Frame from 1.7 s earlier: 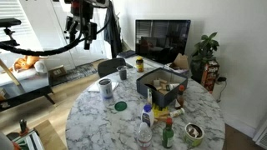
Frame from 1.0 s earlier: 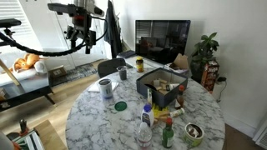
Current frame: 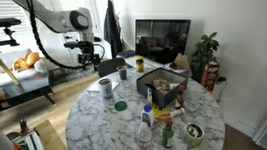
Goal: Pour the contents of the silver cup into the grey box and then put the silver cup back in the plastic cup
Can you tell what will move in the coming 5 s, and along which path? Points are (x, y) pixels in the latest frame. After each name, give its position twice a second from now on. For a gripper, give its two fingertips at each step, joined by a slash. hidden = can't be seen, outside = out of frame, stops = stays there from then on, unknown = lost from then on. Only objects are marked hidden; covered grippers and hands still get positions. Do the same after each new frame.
gripper: (96, 71)/(86, 71) (101, 73)/(90, 72) (106, 79)/(97, 77) (109, 81)/(102, 80) (111, 82)/(105, 81) (112, 82)/(107, 81) (111, 83)/(109, 83) stops

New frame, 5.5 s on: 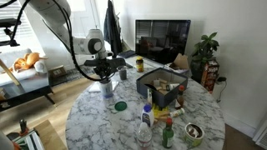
silver cup: (106, 87) (106, 87) (106, 87) (106, 87) (107, 87) (108, 86) (108, 81) (108, 75) (108, 68) (109, 64) (116, 56)
gripper: (108, 80)/(103, 80) (105, 79)/(94, 79) (106, 80)/(95, 81) (107, 81)/(98, 82) (106, 81)/(100, 82) (104, 82)/(103, 82) (104, 77)/(104, 77) (103, 73)/(103, 73) (103, 62)/(103, 62) (104, 59)/(103, 59) (108, 52)/(107, 52)

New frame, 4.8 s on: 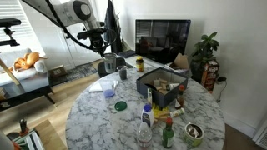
silver cup: (110, 63) (126, 45) (132, 45) (137, 45) (141, 45) (146, 44) (150, 42) (154, 41) (156, 42) (157, 43) (157, 40)
gripper: (104, 57)/(104, 58) (120, 40)/(120, 40) (134, 38)/(134, 38) (135, 39)/(134, 39) (137, 41)/(137, 41) (143, 38)/(142, 38) (149, 35)/(148, 34) (151, 30)/(150, 30) (155, 24)/(154, 24) (156, 20)/(155, 20) (154, 22)/(154, 21)

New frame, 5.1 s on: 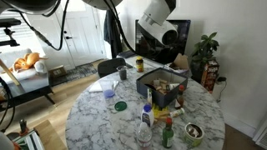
silver cup: (156, 40) (148, 29) (139, 30) (133, 39) (127, 46) (122, 54) (113, 59) (109, 62) (108, 67) (107, 72) (108, 78)
gripper: (153, 22)/(153, 21) (143, 18)/(143, 18) (135, 25)/(134, 24) (129, 39)/(128, 39) (128, 44)/(128, 44) (117, 49)/(117, 49) (109, 54)/(108, 54) (105, 56)/(104, 56) (98, 62)/(97, 62) (101, 67)/(101, 67) (103, 74)/(102, 74)

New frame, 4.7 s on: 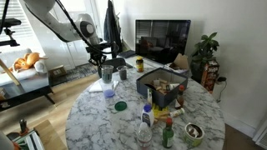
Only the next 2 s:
silver cup: (107, 74) (108, 80) (107, 86) stops
gripper: (102, 70)/(101, 70) (103, 75)/(102, 75) (107, 70)/(99, 73) (107, 56)/(94, 58) (107, 45)/(94, 46)

